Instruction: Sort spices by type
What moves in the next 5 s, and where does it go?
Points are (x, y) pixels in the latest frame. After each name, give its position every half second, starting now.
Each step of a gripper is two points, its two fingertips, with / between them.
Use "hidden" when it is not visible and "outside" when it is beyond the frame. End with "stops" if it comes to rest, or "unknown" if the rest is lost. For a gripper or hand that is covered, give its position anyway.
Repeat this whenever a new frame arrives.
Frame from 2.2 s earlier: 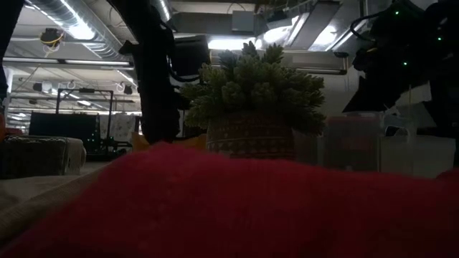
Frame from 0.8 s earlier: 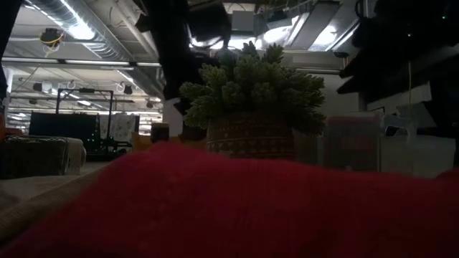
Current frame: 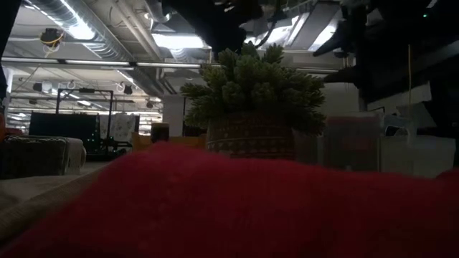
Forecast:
dark reddish spice jar: hidden (276, 67) (282, 62) (288, 57) (288, 57) (296, 46) (356, 34) (417, 14) hidden hidden hidden
robot's left gripper: (263, 80)/(263, 80) (276, 64)/(276, 64) (279, 59)/(280, 59) (283, 54)/(283, 54) (283, 53)/(284, 54) (281, 32)/(283, 32) (255, 31)/(256, 27) (253, 34)/(256, 27) stops
robot's right gripper: (317, 55)/(323, 80) (294, 39)/(296, 68) (281, 47)/(285, 75) (280, 55)/(282, 71) (282, 59)/(282, 63) (288, 44)/(288, 45) (339, 3)/(338, 3) outside outside outside outside

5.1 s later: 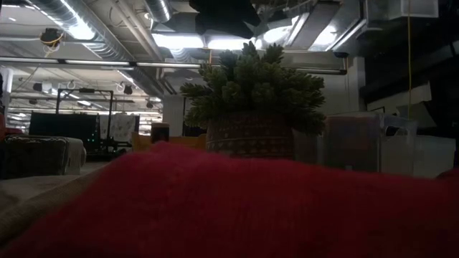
robot's left gripper: (252, 35)/(258, 25) (252, 35)/(258, 25) (252, 35)/(258, 25) (252, 35)/(258, 25) (251, 36)/(257, 26) (221, 60)/(228, 49) (139, 83)/(156, 75) (103, 78)/(124, 70) (53, 95)/(97, 96) (40, 136)/(90, 137) (33, 163)/(84, 162)

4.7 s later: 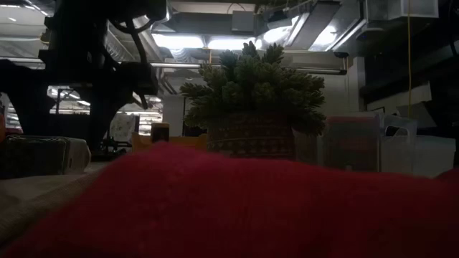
clear spice jar with green herbs: (44, 156) (39, 156) (77, 144) (130, 106) (181, 72) (197, 58) (202, 48) (208, 39) (218, 36) (235, 35) (248, 39)
robot's left gripper: (41, 152)/(92, 151) (38, 171)/(84, 168) (92, 166)/(124, 157) (128, 140)/(154, 125) (197, 83)/(211, 62) (220, 75)/(229, 58) (226, 71)/(234, 58) (226, 72)/(234, 60) (236, 56)/(240, 42) (243, 33)/(245, 20) (253, 35)/(255, 24)
robot's right gripper: outside outside outside outside outside (379, 47)/(376, 51) (326, 45)/(330, 49) (294, 26)/(295, 42) (271, 19)/(268, 36) (261, 13)/(255, 31) (259, 7)/(251, 25)

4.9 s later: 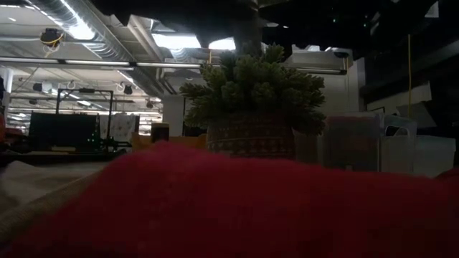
clear spice jar with green herbs: (247, 37) (249, 46) (250, 56) hidden hidden hidden hidden hidden hidden hidden hidden
robot's left gripper: (252, 30)/(254, 18) (253, 39)/(255, 29) (251, 50)/(256, 42) (269, 85)/(277, 82) (269, 105)/(278, 102) (270, 127)/(278, 126) (270, 128)/(278, 128) (270, 128)/(280, 126) (270, 116)/(280, 113) (256, 110)/(262, 111) (242, 126)/(243, 130)
robot's right gripper: (258, 9)/(251, 27) (259, 6)/(251, 25) (264, 11)/(260, 26) (274, 33)/(275, 44) (289, 94)/(296, 97) (287, 112)/(294, 114) stops

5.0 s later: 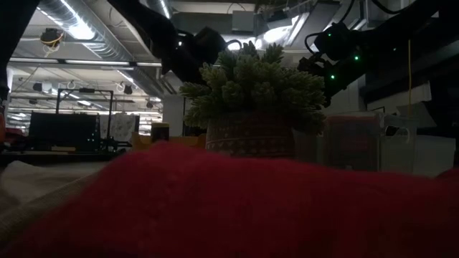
robot's left gripper: (242, 126)/(243, 130) (237, 127)/(243, 127) (238, 127)/(240, 127) (241, 130)/(241, 130) (245, 145)/(245, 145) (239, 153)/(239, 153) (226, 153)/(226, 153) (221, 150)/(221, 150) (228, 130)/(228, 131) (233, 129)/(225, 134) (223, 139)/(209, 144)

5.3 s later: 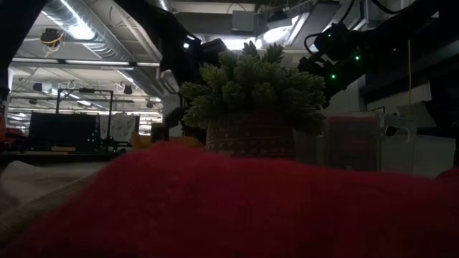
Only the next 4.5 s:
robot's left gripper: (230, 145)/(215, 151) (220, 165)/(205, 171) (220, 167)/(210, 171) (232, 142)/(227, 145) (245, 119)/(245, 119) (251, 113)/(252, 113) (254, 111)/(255, 111) (257, 108)/(258, 108) stops
robot's right gripper: (286, 112)/(291, 115) (287, 113)/(292, 116) (287, 113)/(292, 116) (284, 108)/(288, 112) (278, 81)/(275, 89) (270, 88)/(270, 90) (270, 88)/(270, 91) (272, 89)/(270, 92) (272, 88)/(270, 91) (276, 86)/(273, 90)

